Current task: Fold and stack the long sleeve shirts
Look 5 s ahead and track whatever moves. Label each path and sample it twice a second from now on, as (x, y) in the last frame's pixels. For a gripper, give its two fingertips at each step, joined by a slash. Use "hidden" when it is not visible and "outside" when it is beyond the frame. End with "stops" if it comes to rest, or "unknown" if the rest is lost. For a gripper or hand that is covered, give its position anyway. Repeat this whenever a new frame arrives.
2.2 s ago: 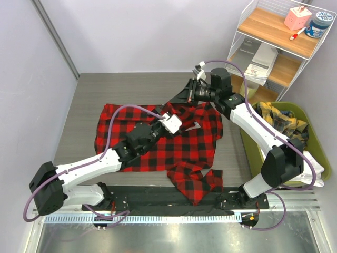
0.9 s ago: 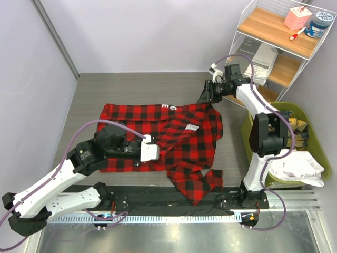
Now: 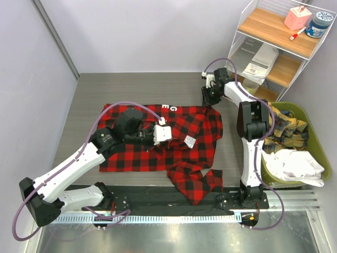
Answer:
red and black plaid shirt: (165, 144) (165, 143) (165, 143) (165, 144) (165, 144) (166, 143) (164, 129) stops
robot's left gripper: (167, 142)/(167, 142) (159, 109)/(159, 109) (133, 106)/(133, 106) (121, 112)/(121, 112) (105, 116)/(111, 114) (119, 121)/(124, 122) (117, 105)/(122, 105) (113, 114)/(120, 118) (111, 139)/(113, 146) (108, 146)/(109, 154) (108, 150)/(108, 153)
robot's right gripper: (203, 107)/(207, 106) (200, 105)/(208, 102) (194, 109)/(202, 106) (196, 116)/(202, 113) (197, 116)/(204, 113) (195, 121)/(200, 118) (194, 104)/(200, 99) (200, 115)/(207, 106) (201, 146)/(203, 136) (198, 151)/(200, 141) (200, 146)/(200, 146)

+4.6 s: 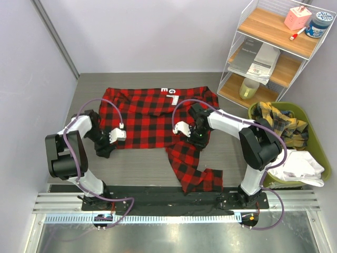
red and black plaid shirt: (164, 128) (164, 128) (164, 128) (164, 130) (164, 132) (165, 131) (169, 127) (170, 125) stops
robot's left gripper: (108, 149)/(109, 157) (108, 151)/(108, 151) (106, 152)/(106, 152) (107, 148)/(107, 155) (107, 151)/(107, 151) (105, 150)/(105, 150) (105, 132)/(105, 132) (107, 124)/(107, 124) (108, 119)/(108, 119) (109, 117)/(109, 117) (109, 115)/(109, 115)
robot's right gripper: (199, 149)/(199, 145) (200, 144)/(200, 144) (201, 144)/(201, 144) (202, 145)/(202, 145) (202, 146)/(202, 146) (204, 143)/(204, 143) (201, 124)/(201, 124) (198, 112)/(198, 112) (201, 114)/(201, 114) stops

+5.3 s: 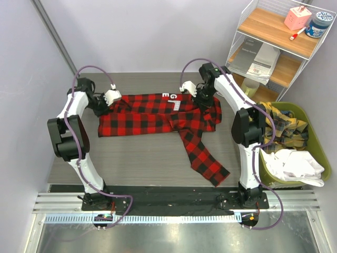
red and black plaid shirt: (170, 123) (170, 123) (170, 123) (170, 124) (171, 126) (171, 128) (171, 128) (171, 128) (162, 122) stops
robot's left gripper: (108, 114)/(108, 114) (108, 115)/(109, 116) (103, 118)/(109, 121) (104, 134)/(109, 135) (101, 139)/(104, 140) (108, 128)/(117, 135) (114, 126)/(124, 137) (108, 124)/(120, 135) (108, 116)/(121, 126) (113, 119)/(126, 127) (135, 136)/(135, 152)
robot's right gripper: (202, 111)/(202, 111) (201, 114)/(202, 110) (210, 122)/(214, 119) (211, 131)/(212, 131) (215, 135)/(215, 135) (219, 142)/(226, 136) (230, 172)/(235, 163) (237, 172)/(237, 172) (206, 118)/(206, 118) (159, 122)/(159, 121) (177, 124)/(177, 119)

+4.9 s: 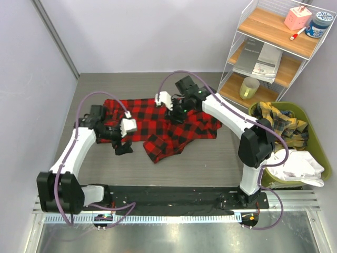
red and black plaid shirt: (161, 124) (161, 124) (161, 124) (161, 124) (161, 123) (162, 122) (161, 116) (162, 113) (161, 116) (160, 120) (160, 120)
robot's left gripper: (130, 135)/(133, 151) (154, 132)/(150, 142) (160, 138)/(154, 147) (156, 142)/(155, 143) (152, 135)/(152, 135) (173, 133)/(173, 133) (159, 79)/(159, 79) (161, 58)/(161, 58) (159, 83)/(159, 83) (136, 106)/(136, 106) (124, 104)/(124, 110)
robot's right gripper: (172, 123)/(173, 116) (193, 134)/(194, 132) (193, 134)/(195, 132) (192, 132)/(194, 130) (192, 123)/(195, 121) (196, 114)/(202, 109) (206, 105)/(215, 101) (205, 111)/(211, 109) (201, 121)/(205, 120) (201, 125)/(204, 124) (202, 127)/(205, 126)

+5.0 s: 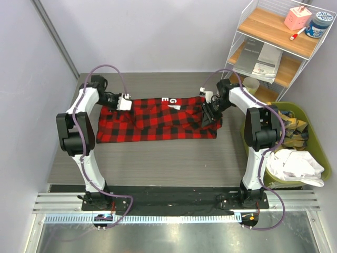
red and black plaid shirt: (160, 120) (160, 120) (160, 120) (159, 120) (158, 120) (157, 120) (154, 121) (151, 122) (147, 123) (158, 128) (167, 133)
robot's left gripper: (126, 105)/(125, 110) (114, 95)/(118, 106) (145, 98)/(150, 107) (117, 107)/(122, 113) (112, 108)/(120, 115) (115, 112)/(120, 118) (98, 135)/(107, 139) (98, 112)/(112, 119) (114, 127)/(122, 139) (134, 137)/(136, 153) (170, 128)/(175, 143)
robot's right gripper: (202, 127)/(205, 126) (198, 123)/(201, 121) (192, 119)/(195, 117) (194, 121)/(196, 120) (194, 117)/(197, 116) (187, 122)/(189, 120) (180, 123)/(181, 122) (185, 105)/(186, 105) (183, 93)/(187, 90) (190, 85)/(201, 81) (191, 100)/(200, 96)

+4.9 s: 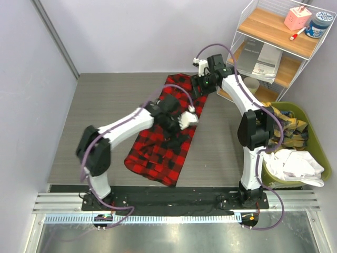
red and black plaid shirt: (167, 133) (166, 133) (161, 132) (161, 129) (165, 126) (168, 124) (168, 124) (168, 123) (168, 120) (168, 124) (168, 121)
robot's left gripper: (175, 133)/(179, 148) (140, 120)/(152, 131) (131, 127)/(141, 135) (143, 147)/(147, 152) (156, 141)/(161, 145) (148, 123)/(156, 141) (144, 156)/(142, 174) (150, 154)/(147, 171) (150, 161)/(150, 162) (149, 172)/(149, 172) (151, 151)/(151, 151)
robot's right gripper: (192, 98)/(202, 94) (186, 109)/(191, 106) (167, 105)/(170, 100) (186, 89)/(192, 83) (191, 90)/(199, 85) (188, 98)/(197, 86) (197, 171)/(194, 153) (193, 172)/(186, 155) (186, 158)/(186, 157) (190, 165)/(190, 164) (186, 141)/(186, 141)

